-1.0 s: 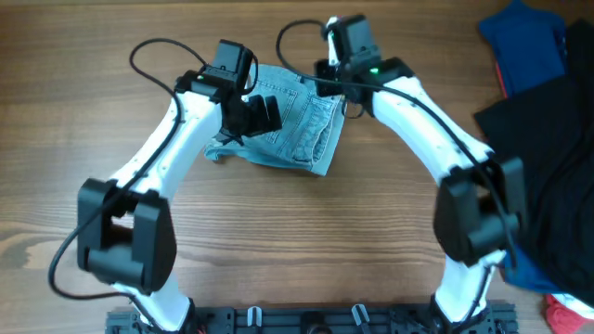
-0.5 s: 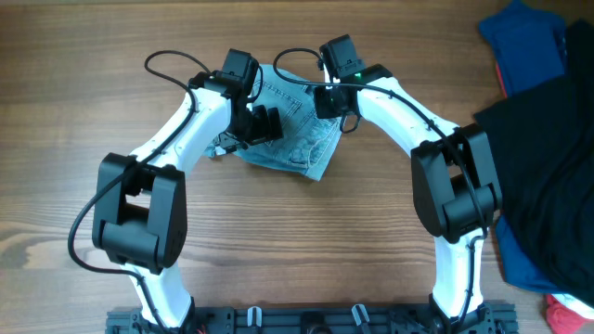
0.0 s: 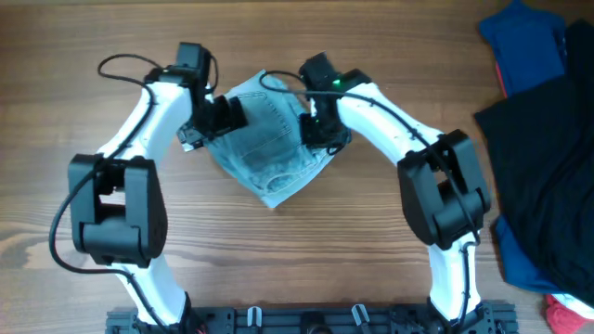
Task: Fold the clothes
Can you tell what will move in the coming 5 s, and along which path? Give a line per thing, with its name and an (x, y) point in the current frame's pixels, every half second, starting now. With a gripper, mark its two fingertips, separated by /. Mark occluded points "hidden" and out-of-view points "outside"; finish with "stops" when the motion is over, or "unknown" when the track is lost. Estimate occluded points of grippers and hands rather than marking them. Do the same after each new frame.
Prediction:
folded light blue denim shorts: (269, 139) (240, 136) (212, 133) (183, 130) (181, 129) (180, 129) (120, 121) (94, 119) stops
robot's left gripper: (207, 141)/(246, 125) (178, 153)/(214, 130) (198, 136)/(210, 128) (78, 102)/(107, 71) (220, 98)/(255, 83) (248, 139)/(286, 130) (167, 141)/(199, 118) (147, 140)/(178, 115) (207, 130)/(244, 118) (213, 157)/(256, 148) (211, 147)/(211, 147)
robot's right gripper: (309, 146)/(319, 146) (298, 155)/(309, 154) (299, 162)/(310, 161) (349, 121)/(365, 123) (348, 119)/(367, 120) (350, 125)/(370, 126) (350, 125)/(370, 127) (350, 126)/(370, 127) (342, 115)/(370, 117) (366, 119)/(393, 123) (404, 128)/(405, 128)

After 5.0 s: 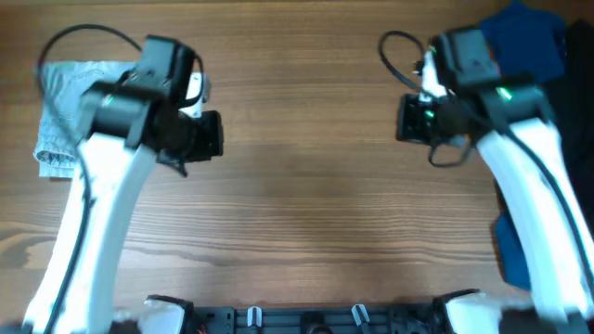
robot's left gripper: (211, 147)/(211, 147) (169, 194)/(186, 194) (156, 205)/(210, 205) (156, 205)/(210, 205) (155, 205)/(209, 205) (155, 205)/(209, 205) (155, 205)/(209, 205) (155, 205)/(209, 205) (142, 215)/(196, 211) (155, 187)/(202, 184) (167, 175)/(217, 182)
robot's right gripper: (404, 128)/(405, 128) (449, 191)/(449, 191) (421, 195)/(472, 199) (423, 157)/(481, 148) (419, 163)/(477, 146) (413, 172)/(466, 158) (404, 179)/(454, 166) stops

